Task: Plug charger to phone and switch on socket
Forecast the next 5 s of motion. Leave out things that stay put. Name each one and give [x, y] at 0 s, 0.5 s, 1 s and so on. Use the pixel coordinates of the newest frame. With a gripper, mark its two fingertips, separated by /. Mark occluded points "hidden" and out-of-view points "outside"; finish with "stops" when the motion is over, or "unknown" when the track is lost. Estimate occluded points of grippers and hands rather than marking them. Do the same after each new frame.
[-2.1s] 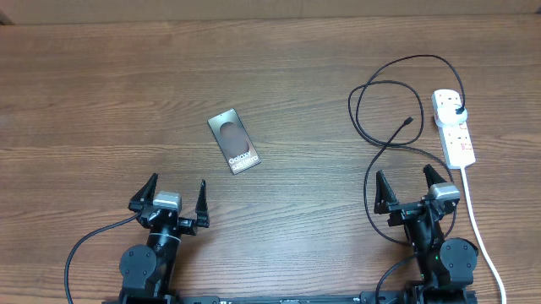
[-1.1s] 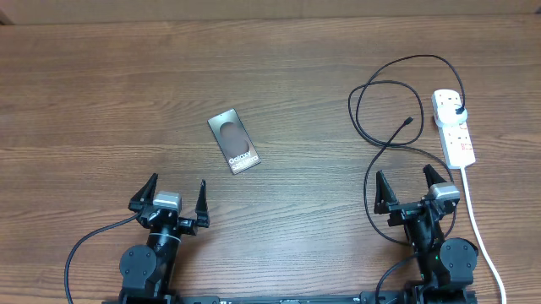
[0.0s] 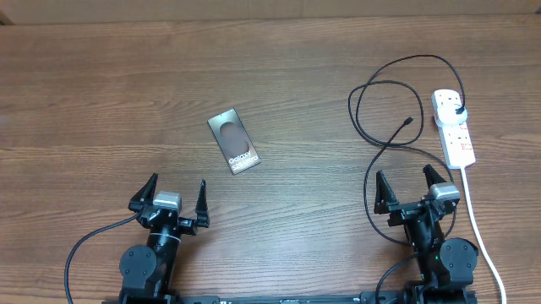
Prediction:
robot's left gripper: [157, 176]/[203, 182] [157, 176]/[203, 182] [157, 176]/[203, 182] [157, 176]/[203, 182] [157, 177]/[202, 182] [152, 179]/[198, 183] [149, 161]/[197, 164] [167, 132]/[212, 137] [193, 141]/[232, 147] [182, 130]/[227, 122] [190, 106]/[232, 90]

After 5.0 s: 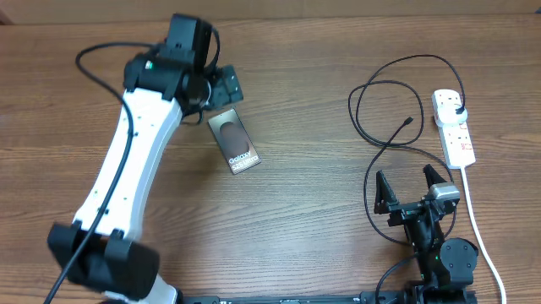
Galaxy smartphone: [234, 141] [234, 141] [234, 141] [234, 141] [234, 141] [234, 141] [234, 141] [234, 141] [234, 146] [236, 158] [238, 160]
robot's left gripper: [190, 106]/[232, 90] [198, 106]/[240, 93] [197, 109]/[238, 91] [201, 102]/[240, 83] [208, 121]/[244, 104] [210, 128]/[244, 109] [214, 144]/[247, 127] [219, 152]/[251, 137] [220, 155]/[248, 146] [223, 166]/[251, 159] [220, 165]/[257, 157]

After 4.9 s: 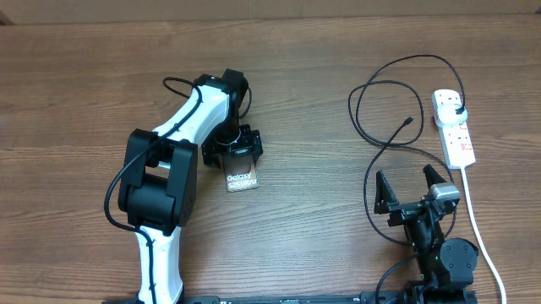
robot's left gripper: [221, 167]/[255, 159] [216, 159]/[252, 153] [214, 154]/[251, 151] [216, 156]/[252, 149] [220, 156]/[248, 150] [223, 163]/[250, 156] [229, 165]/[256, 157] [237, 169]/[264, 159] [220, 150]/[248, 145] [216, 155]/[244, 150] [213, 162]/[249, 155]

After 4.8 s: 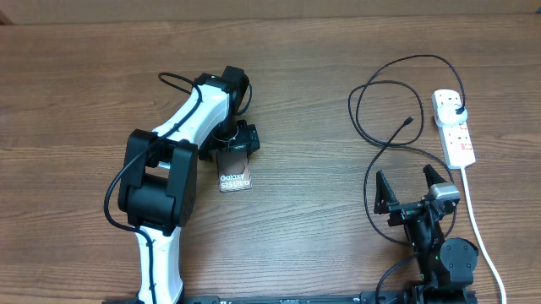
Galaxy smartphone: [232, 160] [232, 160] [232, 160] [232, 160] [236, 165] [244, 174] [252, 180] [257, 178] [259, 176] [259, 172] [253, 166]
robot's left gripper: [212, 160]/[249, 153] [215, 159]/[252, 154] [216, 162]/[251, 158] [219, 162]/[247, 158] [224, 167]/[251, 163] [236, 178]/[263, 171] [242, 185]/[267, 173] [249, 184]/[273, 169] [250, 185]/[274, 169] [249, 180]/[269, 160] [246, 174]/[263, 152]

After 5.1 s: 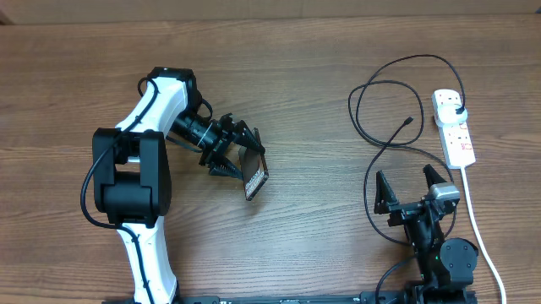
Galaxy smartphone: [253, 165] [253, 165] [254, 163] [255, 162] [255, 161] [257, 158] [260, 153] [262, 149] [263, 147] [263, 145] [268, 137]
robot's left gripper: [246, 174]/[263, 151] [246, 174]/[263, 151] [247, 173]/[263, 151] [247, 172]/[264, 150] [249, 171]/[265, 147] [251, 168]/[266, 143] [254, 162]/[267, 137] [257, 156]/[269, 129] [258, 156]/[270, 129] [258, 155]/[269, 127] [256, 148]/[270, 113]
robot's right gripper: [381, 173]/[425, 166] [381, 173]/[425, 166] [381, 173]/[425, 166] [369, 179]/[406, 166] [358, 191]/[374, 178] [356, 154]/[372, 155] [285, 163]/[322, 168] [257, 160]/[295, 166] [255, 152]/[276, 155] [265, 148]/[266, 148] [270, 143]/[270, 143]

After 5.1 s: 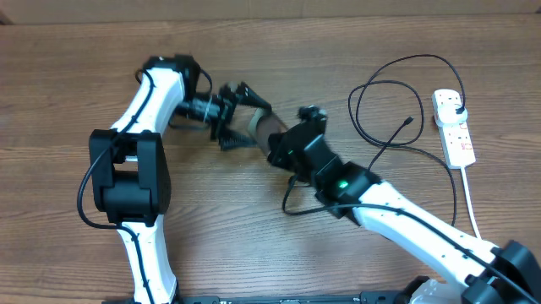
Galaxy smartphone: [270, 135] [278, 130] [295, 127] [296, 124] [286, 125] [274, 135] [269, 139] [268, 138] [266, 139] [266, 144] [266, 149]
robot's left gripper: [255, 138]/[269, 103] [231, 95]/[254, 66] [141, 115]/[189, 97] [213, 134]/[231, 105] [271, 149]/[273, 114] [271, 143]/[272, 120] [267, 139]/[266, 121] [267, 135]/[266, 124] [268, 135]/[268, 134] [256, 166]/[256, 165] [275, 139]/[275, 139]
robot's right gripper: [277, 137]/[277, 137] [285, 133]/[285, 133] [303, 129]/[303, 129] [308, 120]/[308, 120] [295, 127]/[295, 127] [280, 142]/[280, 142] [279, 141]/[279, 142] [275, 141]/[275, 141] [276, 143]/[284, 164] [364, 134]/[366, 136] [460, 139]/[460, 139]

